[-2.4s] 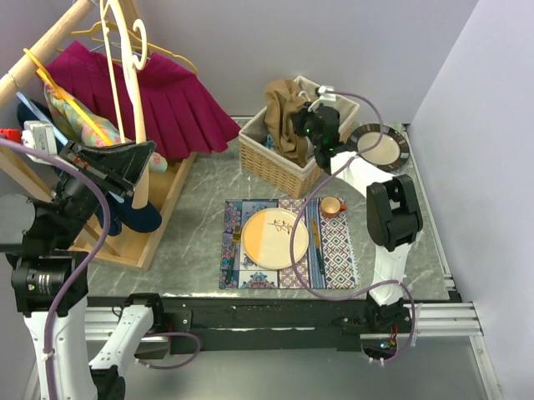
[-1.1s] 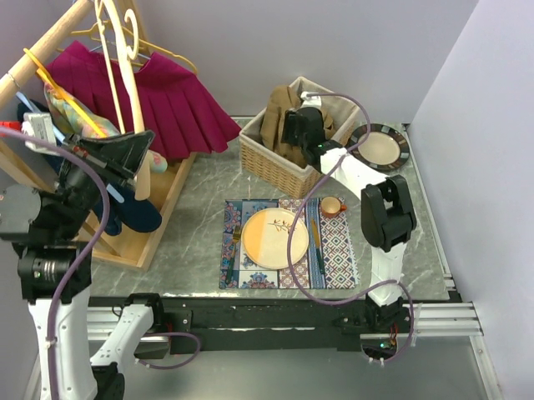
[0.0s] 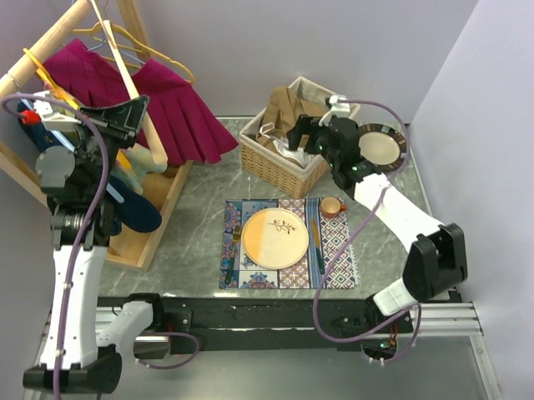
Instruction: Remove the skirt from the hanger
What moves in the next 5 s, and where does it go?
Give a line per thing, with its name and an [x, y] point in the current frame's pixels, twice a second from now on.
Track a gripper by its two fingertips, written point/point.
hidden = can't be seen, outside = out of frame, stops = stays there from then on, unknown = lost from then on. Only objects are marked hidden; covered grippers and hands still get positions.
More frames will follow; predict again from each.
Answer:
magenta pleated skirt: [146, 106] [134, 113] [129, 129] [137, 132] [139, 129] stops
light blue wire hanger: [113, 57] [103, 58] [99, 61] [102, 62] stops
cream plastic hanger: [129, 83] [126, 78] [123, 76] [122, 76] [124, 80] [125, 87] [115, 99] [104, 112] [98, 104] [94, 92] [96, 98]
yellow hanger with metal hook: [130, 50] [132, 52] [133, 61] stops
robot's left gripper: [143, 97]/[144, 97] [133, 81]/[133, 81] [128, 73]/[128, 72] [129, 74]/[129, 74] [135, 71]/[135, 71] [136, 83]/[136, 83] [124, 100]/[124, 100] [117, 117]/[117, 117] [115, 97]/[115, 97] [106, 88]/[106, 88] [110, 96]/[110, 96]
robot's right gripper: [289, 133]/[315, 133] [305, 145]/[331, 145] [308, 149]/[335, 148] [311, 149]/[337, 147] [312, 150]/[338, 148] [310, 152]/[336, 149] [307, 156]/[332, 153] [305, 158]/[330, 154] stops

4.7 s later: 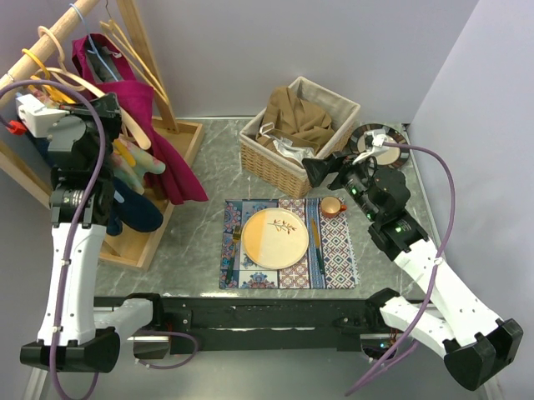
robot's left gripper: [110, 96]/[110, 95] [107, 99]/[108, 93] [78, 109]/[88, 80] [84, 108]/[103, 82] [78, 102]/[110, 84] [98, 76]/[129, 62] [111, 80]/[133, 67] [107, 82]/[128, 69] [113, 81]/[128, 72] [123, 78]/[123, 78] [118, 67]/[118, 67]
robot's right gripper: [304, 159]/[329, 155] [303, 159]/[329, 155] [300, 158]/[326, 154] [299, 155]/[326, 152] [299, 146]/[326, 145] [297, 148]/[323, 146] [297, 148]/[323, 145] [298, 148]/[324, 144] [298, 148]/[325, 144] stops

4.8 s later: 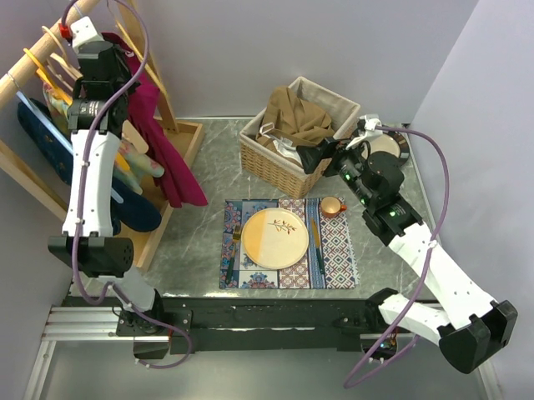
magenta pleated skirt: [142, 126] [141, 120] [138, 116] [145, 133] [152, 144] [170, 162] [187, 178] [195, 185] [194, 188] [190, 193] [188, 198]
light blue wire hanger: [103, 62] [102, 54] [100, 50] [103, 65] [123, 73] [152, 94] [178, 114] [184, 123] [188, 126] [191, 129] [193, 131]
yellow hanger with metal hook: [138, 57] [140, 54] [140, 53] [139, 53] [132, 52] [128, 48] stops
robot's left gripper: [122, 76]/[122, 76] [112, 61]/[112, 61] [117, 68]/[117, 68] [121, 85]/[121, 85] [138, 96]/[138, 96] [162, 120]/[162, 120] [177, 141]/[177, 141] [180, 149]/[180, 149] [182, 149]/[182, 149] [174, 148]/[174, 148] [175, 150]/[175, 150]
robot's right gripper: [298, 146]/[324, 142] [303, 144]/[330, 140] [292, 151]/[318, 145] [229, 179]/[251, 164] [210, 184]/[234, 166] [240, 94]/[276, 83] [215, 98]/[250, 82] [224, 82]/[235, 78] [238, 79]/[241, 78] [235, 102]/[237, 100] [241, 117]/[250, 111]

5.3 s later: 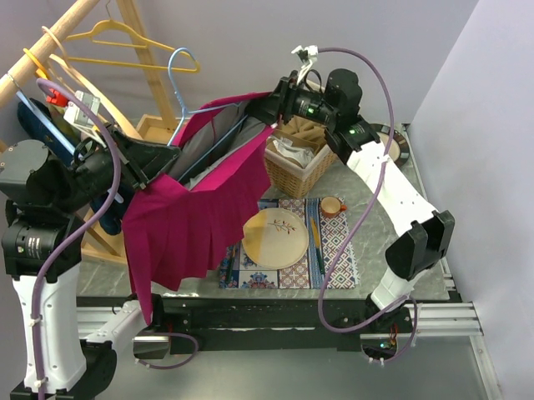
magenta pleated skirt: [192, 198] [192, 193] [196, 195] [197, 193] [201, 191] [205, 189] [205, 191] [205, 192] [202, 197] stops
light blue wire hanger: [196, 129] [194, 127] [196, 127] [198, 126] [200, 127] [206, 128] [206, 126] [207, 125] [212, 129] [215, 136] [217, 137]
robot's left gripper: [177, 149]/[177, 149] [176, 147]/[176, 147] [177, 147]/[177, 147] [178, 145]/[178, 145] [178, 144]/[178, 144] [180, 145]/[180, 145] [176, 138]/[176, 138] [179, 140]/[179, 140] [186, 147]/[186, 147] [188, 150]/[188, 150] [192, 149]/[192, 149]
robot's right gripper: [246, 108]/[255, 102] [246, 103]/[255, 97] [250, 108]/[254, 103] [260, 104]/[264, 97] [269, 92]/[272, 89] [268, 86]/[268, 86] [257, 91]/[259, 91] [278, 99]/[292, 84] [266, 121]/[275, 91] [228, 133]/[230, 110] [221, 132]/[221, 132]

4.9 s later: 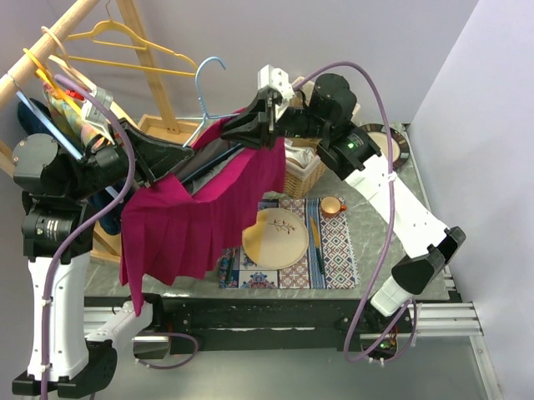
magenta pleated skirt: [199, 200] [201, 201] [199, 198] [196, 206] [195, 210] [196, 201] [203, 200] [209, 188] [211, 183] [209, 181] [217, 183]
light blue wire hanger: [217, 138] [217, 137] [218, 138] [217, 145] [213, 154] [213, 153] [212, 148] [212, 137] [212, 128] [213, 124] [215, 107]
robot's left gripper: [191, 150]/[191, 150] [192, 149]/[192, 149] [193, 151]/[193, 151] [194, 153]/[194, 153] [187, 135]/[198, 147] [200, 114]/[210, 121] [216, 116]/[216, 116] [215, 103]/[215, 103] [214, 93]/[214, 93] [211, 92]/[211, 92] [201, 92]/[201, 92]
robot's right gripper: [221, 135]/[221, 127] [228, 139]/[228, 139] [244, 147]/[247, 118] [230, 127]/[230, 124] [231, 141]/[231, 141] [232, 140]/[232, 140] [232, 142]/[234, 131] [270, 124]/[291, 110] [288, 98]/[309, 96] [292, 101]/[292, 101] [291, 100]/[291, 100]

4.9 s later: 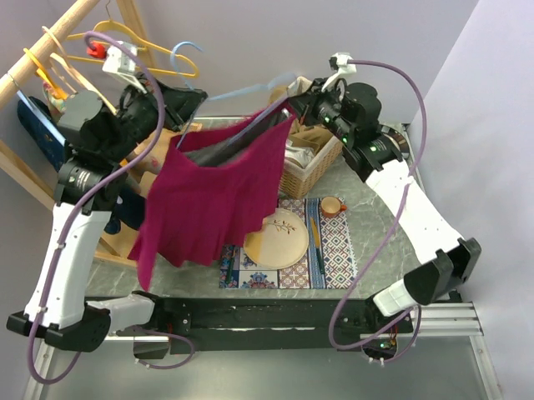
magenta pleated skirt: [215, 184] [227, 175] [298, 116] [277, 122] [289, 87] [302, 117] [299, 119] [293, 122] [287, 124] [282, 126] [281, 127]
light blue wire hanger: [217, 111] [200, 82] [172, 52] [158, 33] [153, 24] [169, 65] [189, 102] [183, 106] [177, 111] [172, 114] [173, 118]
robot's left gripper: [203, 93]/[203, 93] [171, 79]/[171, 79] [133, 58]/[133, 58] [120, 39]/[120, 39] [110, 0]/[110, 0] [157, 76]/[157, 76] [169, 118]/[169, 118] [153, 126]/[153, 126] [153, 127]/[153, 127] [159, 128]/[159, 128] [161, 129]/[161, 129]
robot's right gripper: [290, 99]/[290, 99] [282, 93]/[282, 93] outside outside outside [313, 66]/[313, 66] [267, 65]/[267, 65] [236, 60]/[236, 60] [295, 85]/[295, 85] [305, 97]/[317, 98] [295, 92]/[320, 90]

